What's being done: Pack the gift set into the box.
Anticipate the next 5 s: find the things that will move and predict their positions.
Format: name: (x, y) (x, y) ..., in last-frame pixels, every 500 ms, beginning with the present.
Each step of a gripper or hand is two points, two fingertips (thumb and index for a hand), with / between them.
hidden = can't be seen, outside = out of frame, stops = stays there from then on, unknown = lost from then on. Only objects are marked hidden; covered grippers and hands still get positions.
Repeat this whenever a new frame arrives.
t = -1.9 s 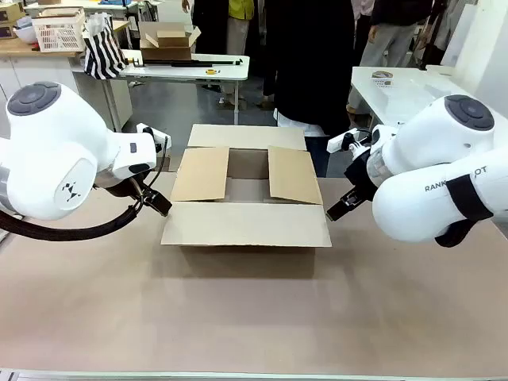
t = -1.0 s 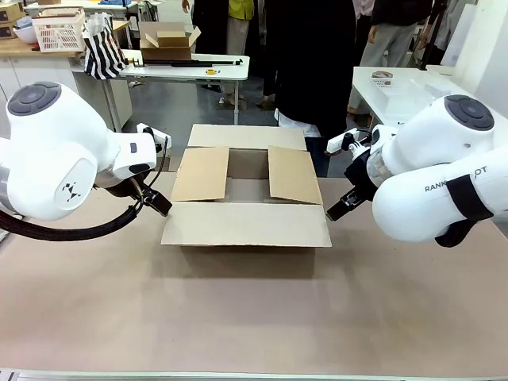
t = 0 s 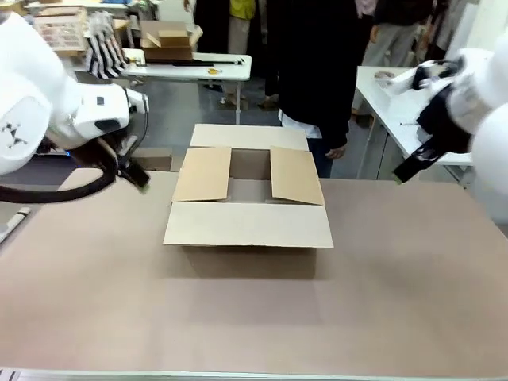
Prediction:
small white packet: hidden hidden (438, 94) (438, 94) (438, 94) (438, 94) (428, 73) (406, 90) (399, 100) (399, 101) hidden
hand on the left: (343, 152)/(328, 156) (341, 152)/(325, 156) (342, 152)/(326, 156) (341, 152)/(326, 156) (338, 151)/(324, 156) (330, 149)/(318, 156) (331, 149)/(320, 156) (331, 150)/(319, 157) (332, 149)/(321, 156) (359, 137)/(348, 143) (417, 105)/(411, 112)
hand on the right: outside outside outside outside (390, 79)/(399, 77) (430, 87)/(443, 83) (417, 71)/(433, 65) (397, 90)/(417, 85) (391, 97)/(408, 95) (388, 90)/(403, 88) (379, 65)/(387, 60)
robot's left gripper: (143, 188)/(111, 170) (148, 177)/(118, 163) (119, 152)/(124, 159) (111, 150)/(123, 163) (112, 150)/(120, 161) (215, 145)/(187, 150) (231, 165)/(196, 159) (229, 154)/(190, 152) (217, 156)/(180, 157) (247, 168)/(214, 163) (238, 180)/(206, 169)
robot's right gripper: (426, 156)/(393, 179) (412, 174)/(382, 188) (419, 173)/(415, 155) (419, 172)/(419, 146) (424, 172)/(422, 148) stops

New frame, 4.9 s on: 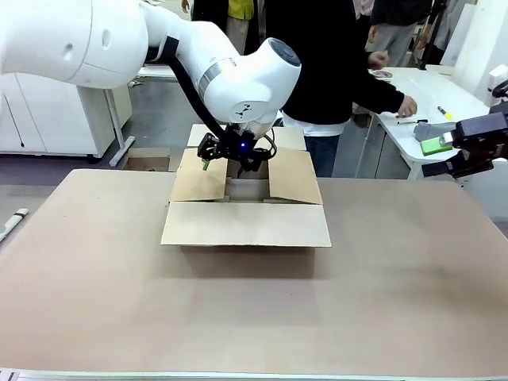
black pen: (414, 122) hidden hidden hidden (401, 94) hidden hidden (398, 94) (398, 94) hidden hidden
yellow highlighter: (445, 113) (445, 113) (445, 113) (445, 113) (446, 110) (449, 105) (452, 99) hidden hidden hidden hidden
hand on the left: (415, 109)/(410, 116) (424, 90)/(419, 97) (426, 81)/(421, 87) (420, 85)/(414, 91) (423, 89)/(416, 94) (440, 92)/(434, 98) (458, 96)/(452, 102) (408, 83)/(402, 88) (401, 89)/(395, 94) outside outside
robot's left gripper: (239, 178)/(207, 168) (229, 184)/(198, 169) (224, 179)/(194, 162) (211, 161)/(179, 143) (187, 149)/(151, 135) (173, 146)/(135, 140) (164, 154)/(133, 155) (162, 157)/(136, 161) stops
robot's right gripper: (423, 173)/(422, 149) (423, 173)/(422, 149) (423, 173)/(422, 149) (423, 173)/(422, 149) (423, 173)/(422, 149) (423, 173)/(422, 149) (423, 173)/(422, 149) (423, 173)/(422, 149) (423, 173)/(422, 149) (361, 158)/(330, 141) (316, 170)/(280, 169)

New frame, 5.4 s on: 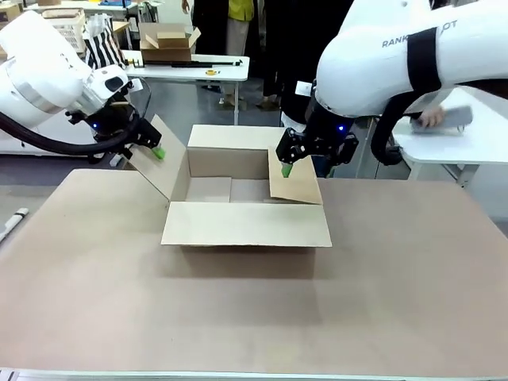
white plastic basket: hidden hidden hidden hidden hidden (398, 95) (398, 95) (397, 95) (393, 94) (390, 94) (370, 97)
grey CAMPUS pencil case: (443, 119) hidden hidden hidden hidden hidden (405, 90) (404, 90) (399, 90) (395, 90) (374, 92)
hand on the left: (438, 117)/(426, 126) outside outside outside outside outside outside (333, 141)/(322, 147) outside outside outside
robot's right gripper: (323, 177)/(285, 174) (299, 173)/(261, 180) (290, 164)/(257, 176) (304, 169)/(275, 184) (308, 160)/(277, 175) (332, 139)/(299, 156) (350, 139)/(313, 154) (352, 142)/(315, 153) (368, 155)/(331, 154) (367, 173)/(334, 164) (365, 168)/(332, 160)

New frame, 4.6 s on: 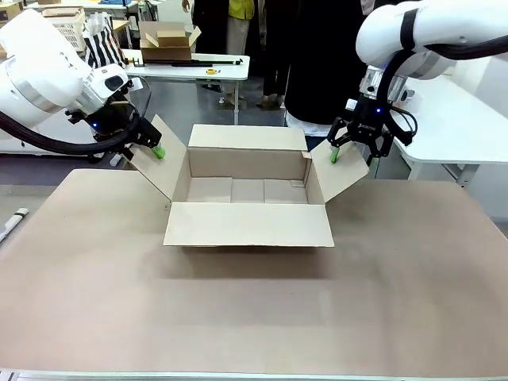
white plastic basket: (389, 94) (366, 98) (343, 102) (304, 100) (263, 118) (246, 165) (247, 186) stops
grey CAMPUS pencil case: (394, 90) (369, 93) (343, 95) (301, 92) (256, 109) (239, 159) (241, 187) stops
hand on the left: outside outside (312, 99)/(305, 110) (268, 91)/(262, 103) (211, 102)/(205, 115) (193, 149)/(183, 157) (205, 157)/(192, 167) (219, 132)/(201, 148) outside outside outside
hand on the right: outside outside (353, 79)/(360, 83) (335, 79)/(343, 86) (311, 101)/(321, 108) (299, 145)/(309, 156) (293, 153)/(304, 168) (291, 133)/(301, 146) outside outside (329, 170)/(332, 176)
robot's left gripper: (163, 157)/(136, 160) (163, 157)/(136, 160) (163, 157)/(136, 160) (163, 157)/(136, 160) (163, 157)/(136, 160) (163, 157)/(136, 160) (163, 157)/(136, 160) (163, 157)/(136, 160) (163, 157)/(136, 160) (163, 157)/(136, 160) (169, 131)/(148, 141)
robot's right gripper: (366, 172)/(333, 163) (365, 168)/(332, 160) (366, 168)/(333, 160) (366, 168)/(333, 160) (366, 168)/(333, 160) (366, 168)/(333, 160) (366, 168)/(333, 160) (366, 168)/(333, 160) (366, 168)/(333, 160) (366, 168)/(333, 160) (363, 137)/(336, 117)

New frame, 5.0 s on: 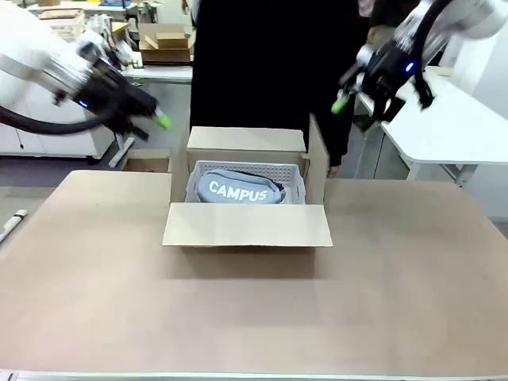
brown cardboard box: (248, 191) (248, 191) (248, 191) (248, 191) (248, 191) (248, 192) (248, 192) (247, 193) (244, 197) (239, 207) (238, 223)
hand on the left: outside outside outside (181, 161)/(178, 169) (189, 152)/(192, 160) (198, 150)/(202, 161) (207, 161)/(206, 178) (217, 172)/(209, 194) (227, 167)/(214, 188) (233, 149)/(212, 162) (220, 173)/(189, 184)
hand on the right: (329, 170)/(332, 176) (317, 169)/(319, 175) (319, 169)/(325, 175) (319, 168)/(326, 174) (310, 157)/(308, 164) (298, 152)/(295, 159) (284, 154)/(287, 161) (270, 156)/(279, 163) (263, 153)/(277, 163) (269, 151)/(285, 166) (275, 172)/(293, 180)
robot's left gripper: (169, 131)/(148, 141) (84, 55)/(108, 85) (85, 52)/(108, 80) stops
robot's right gripper: (363, 137)/(336, 117) (409, 101)/(419, 53) stops

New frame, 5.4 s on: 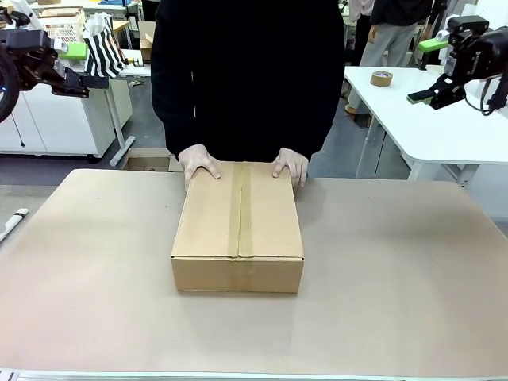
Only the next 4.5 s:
hand on the left: (218, 177)/(187, 190) (217, 177)/(187, 189) (214, 177)/(188, 185) (213, 176)/(189, 182) stops
robot's left gripper: (88, 54)/(109, 82) (88, 54)/(109, 82) (107, 66)/(128, 79) (148, 95)/(162, 70) (160, 110)/(173, 87) (205, 193)/(213, 166) (211, 220)/(220, 190) (206, 228)/(213, 200) (209, 229)/(216, 202) (212, 227)/(219, 201)
robot's right gripper: (411, 100)/(421, 51) (411, 100)/(421, 51) (396, 107)/(409, 66) (337, 104)/(350, 100) (310, 107)/(325, 116) (281, 176)/(291, 199) (279, 193)/(287, 214) (254, 202)/(262, 225) (263, 196)/(269, 217) (265, 195)/(271, 216)

